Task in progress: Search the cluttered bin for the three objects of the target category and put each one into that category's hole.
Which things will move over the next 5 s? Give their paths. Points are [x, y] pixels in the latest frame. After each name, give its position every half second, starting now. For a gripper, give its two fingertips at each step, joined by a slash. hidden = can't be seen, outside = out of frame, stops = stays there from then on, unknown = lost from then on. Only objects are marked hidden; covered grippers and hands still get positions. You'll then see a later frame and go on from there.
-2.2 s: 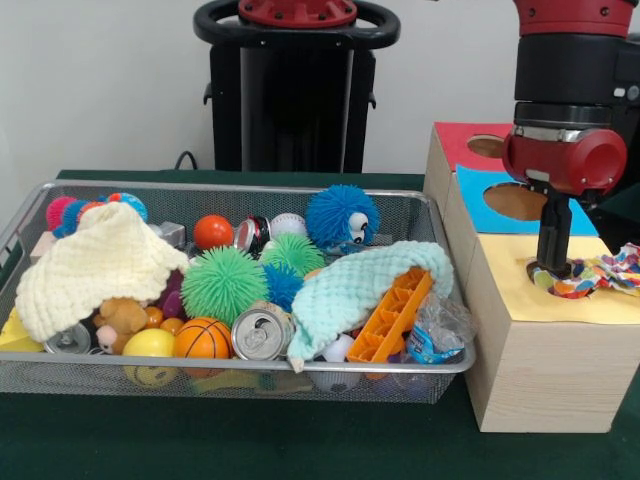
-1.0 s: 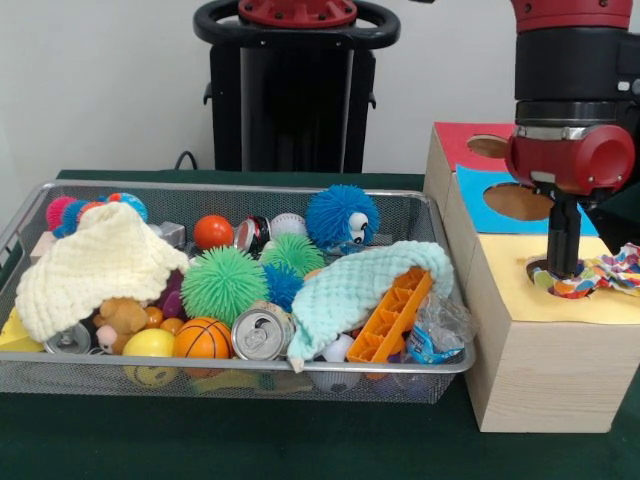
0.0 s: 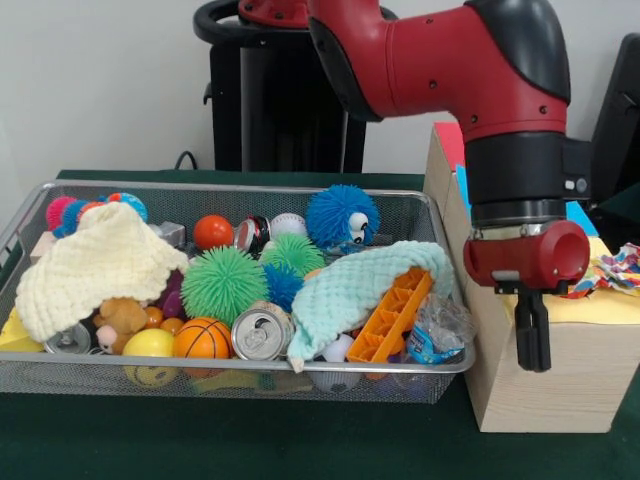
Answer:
gripper: [531, 364]/[531, 364] [553, 368]/[553, 368] [586, 358]/[586, 358] outside outside outside [629, 274]/[629, 274] [595, 279]/[595, 279] [567, 293]/[567, 293] [578, 293]/[578, 293] [586, 295]/[586, 295]

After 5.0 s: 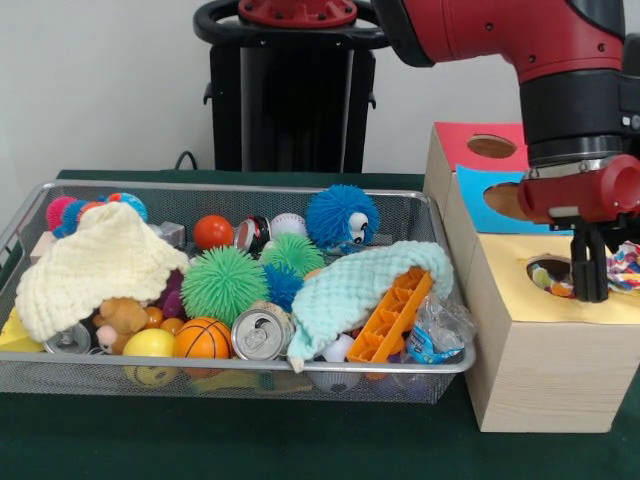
multicolored polka-dot cloth: [601, 274] [603, 273] [603, 270] [602, 269] [601, 270] [600, 271] [597, 273] [593, 275] [583, 276] stops
gripper: [586, 295]/[586, 295] [606, 289]/[606, 289] [599, 284]/[599, 284] [597, 282]/[597, 282] [586, 285]/[586, 285] [580, 286]/[580, 286] [573, 287]/[573, 287] [557, 296]/[557, 296] [542, 305]/[542, 305] stops

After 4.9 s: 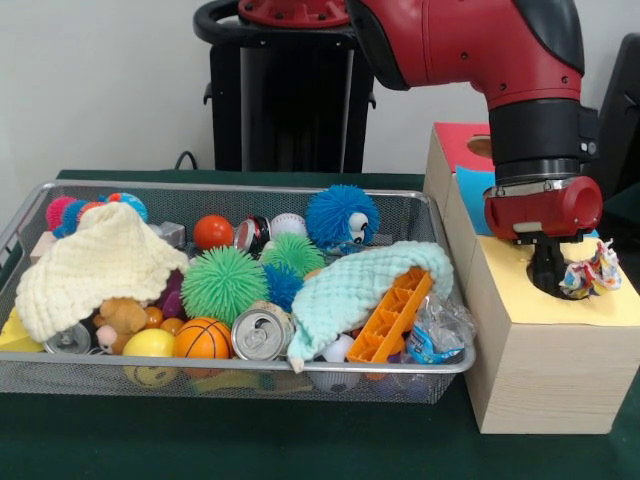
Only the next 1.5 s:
gripper: [546, 304]/[546, 304] [545, 304]/[545, 304] [540, 304]/[540, 304] [541, 277]/[541, 277]

